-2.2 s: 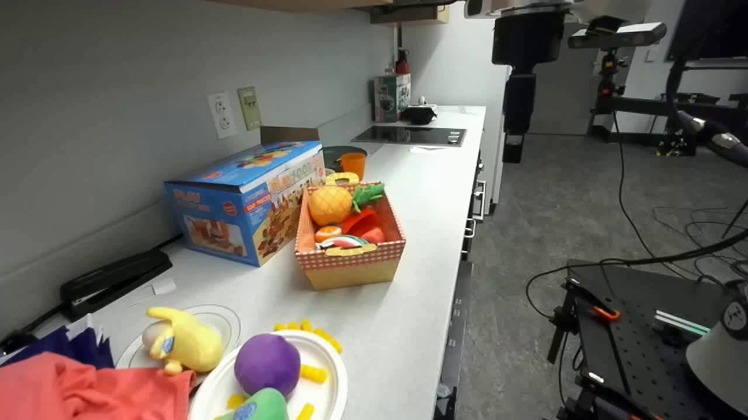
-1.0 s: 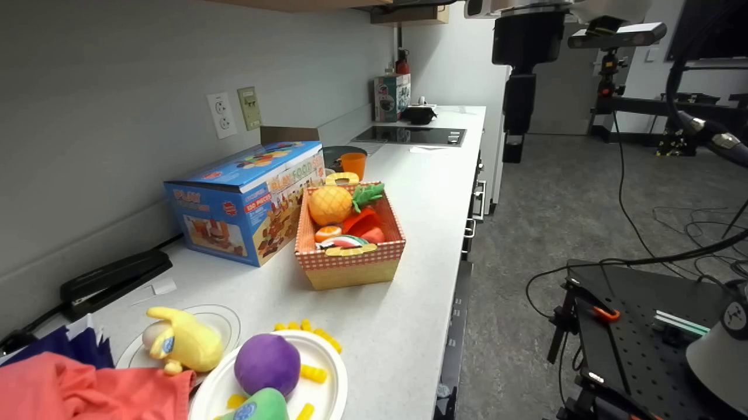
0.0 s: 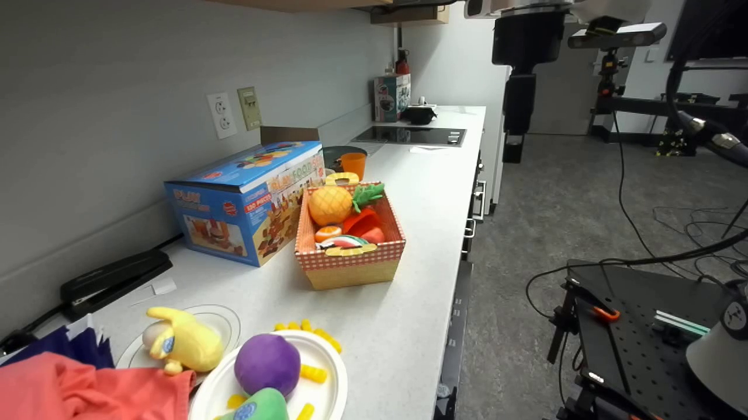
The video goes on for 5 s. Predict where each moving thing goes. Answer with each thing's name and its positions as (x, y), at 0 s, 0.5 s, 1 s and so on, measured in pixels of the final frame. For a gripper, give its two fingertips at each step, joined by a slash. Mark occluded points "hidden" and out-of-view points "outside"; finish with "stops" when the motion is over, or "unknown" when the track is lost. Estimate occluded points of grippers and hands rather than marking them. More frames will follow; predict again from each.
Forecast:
black robot gripper: (511, 162)/(513, 153) (511, 162)/(513, 153) (508, 160)/(511, 150) (493, 143)/(501, 133) (460, 107)/(478, 99) (431, 75)/(456, 68) (416, 53)/(446, 48) (410, 34)/(444, 29) outside outside outside

